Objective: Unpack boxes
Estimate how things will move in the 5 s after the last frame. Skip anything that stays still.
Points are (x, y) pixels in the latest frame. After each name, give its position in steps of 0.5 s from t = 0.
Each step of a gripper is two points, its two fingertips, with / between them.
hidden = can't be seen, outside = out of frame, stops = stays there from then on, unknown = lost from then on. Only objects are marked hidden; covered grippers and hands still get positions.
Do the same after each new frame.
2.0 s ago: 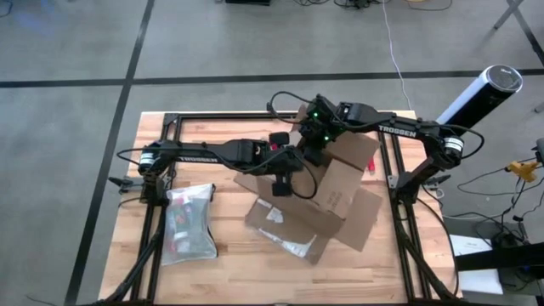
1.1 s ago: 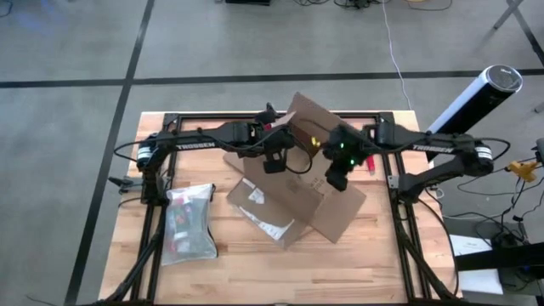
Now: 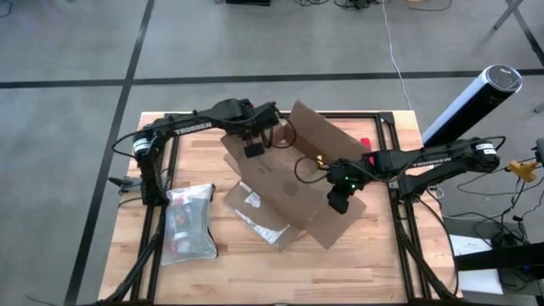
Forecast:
brown cardboard box: (296, 173) (296, 178) (297, 179) (298, 180) (298, 180) (298, 180) (298, 181) (298, 181) (301, 186) (304, 181) (307, 176)
robot's left gripper: (252, 129)/(252, 129) (249, 148)/(249, 148) (259, 127)/(259, 127) (280, 144)/(280, 144) (285, 179)/(285, 179) (288, 179)/(288, 179) (289, 183)/(289, 183) (293, 182)/(293, 182) (290, 200)/(290, 200) (279, 233)/(279, 233) (278, 234)/(278, 234)
robot's right gripper: (330, 200)/(330, 200) (328, 194)/(328, 194) (323, 192)/(323, 192) (311, 191)/(311, 191) (309, 193)/(309, 193) (308, 196)/(308, 196) (309, 199)/(309, 199) (309, 201)/(309, 201) (309, 200)/(309, 200) (310, 193)/(310, 193) (313, 184)/(314, 182)

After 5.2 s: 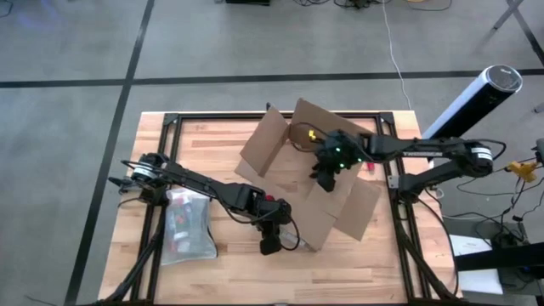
brown cardboard box: (309, 174) (309, 174) (310, 174) (315, 176) (320, 178) (325, 180) (326, 179) (326, 179) (323, 175) (316, 171) (306, 167)
robot's left gripper: (279, 234)/(279, 234) (279, 233)/(279, 233) (279, 233)/(279, 233) (280, 233)/(280, 233) (280, 232)/(280, 232) (280, 228)/(280, 228) (279, 222)/(279, 222) (276, 220)/(276, 220) (271, 218)/(271, 218) (262, 210)/(262, 210) (266, 165)/(266, 165)
robot's right gripper: (310, 177)/(312, 171) (308, 186)/(309, 176) (316, 191)/(315, 183) (317, 195)/(314, 187) (330, 201)/(328, 195) (340, 202)/(340, 201) (360, 214)/(360, 214) (365, 221)/(365, 221) (353, 225)/(353, 225) (341, 219)/(341, 219) (335, 218)/(335, 218)

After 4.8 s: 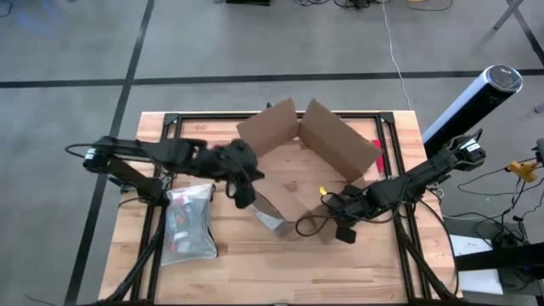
brown cardboard box: (309, 167) (302, 166) (300, 166) (299, 166) (297, 166) (292, 170) (284, 171) (286, 174) (288, 176) stops
robot's left gripper: (264, 179)/(264, 179) (272, 172)/(272, 172) (273, 168)/(273, 168) (253, 198)/(253, 198) (262, 211)/(262, 211) (273, 174)/(273, 174) (277, 167)/(277, 167) stops
robot's right gripper: (338, 219)/(338, 219) (327, 209)/(327, 209) (329, 162)/(329, 162) (349, 111)/(349, 111) (352, 106)/(352, 106) (323, 140)/(323, 140) (302, 150)/(302, 150) (294, 165)/(294, 165) (294, 172)/(294, 172) (294, 166)/(294, 161) (297, 181)/(299, 174)

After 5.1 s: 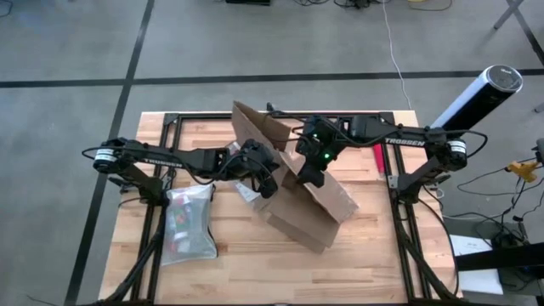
brown cardboard box: (291, 178) (291, 178) (291, 178) (288, 175) (286, 172) (287, 172) (288, 172) (292, 170) (299, 165) stops
robot's left gripper: (279, 164)/(279, 164) (279, 164)/(279, 164) (279, 162)/(279, 162) (279, 161)/(279, 161) (277, 157)/(277, 157) (268, 146)/(268, 146) (265, 151)/(265, 151) (259, 176)/(259, 176) stops
robot's right gripper: (297, 184)/(298, 177) (304, 168)/(306, 163) (302, 177)/(305, 167) (304, 175)/(306, 167) (303, 159)/(303, 159) (305, 132)/(305, 132) (308, 146)/(309, 144) (301, 156)/(305, 141) (302, 137)/(307, 124) (312, 132)/(318, 119) (313, 132)/(313, 132)

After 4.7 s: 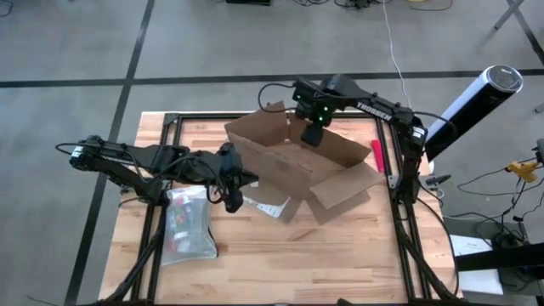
brown cardboard box: (301, 164) (300, 163) (313, 151) (326, 147) (322, 143) (295, 175) (289, 196) (289, 201) stops
robot's left gripper: (258, 178)/(258, 178) (258, 177)/(258, 177) (262, 184)/(262, 184) (279, 200)/(279, 200) (298, 207)/(298, 207) (278, 191)/(278, 191) (258, 183)/(258, 183) (260, 184)/(260, 184) (259, 184)/(259, 184) (262, 184)/(262, 184) (234, 151)/(234, 151)
robot's right gripper: (311, 136)/(316, 127) (312, 126)/(312, 126) (315, 102)/(315, 102) (319, 102)/(319, 102) (308, 133)/(308, 133) (295, 177)/(295, 177) (295, 210)/(295, 210) (295, 225)/(296, 221) (289, 217)/(291, 203) (280, 201)/(280, 200) (313, 149)/(313, 149)

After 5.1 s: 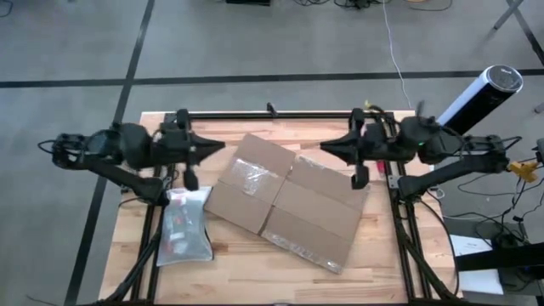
robot's left gripper: (227, 145)/(227, 145) (203, 133)/(203, 133) (168, 131)/(168, 131) (190, 165)/(190, 165) (213, 181)/(213, 181) (216, 184)/(216, 184) (217, 185)/(217, 185) (219, 187)/(219, 187) stops
robot's right gripper: (319, 147)/(319, 146) (335, 159)/(335, 158) (351, 144)/(351, 144) (344, 168)/(344, 167) (340, 188)/(340, 188) (337, 191)/(337, 191) stops

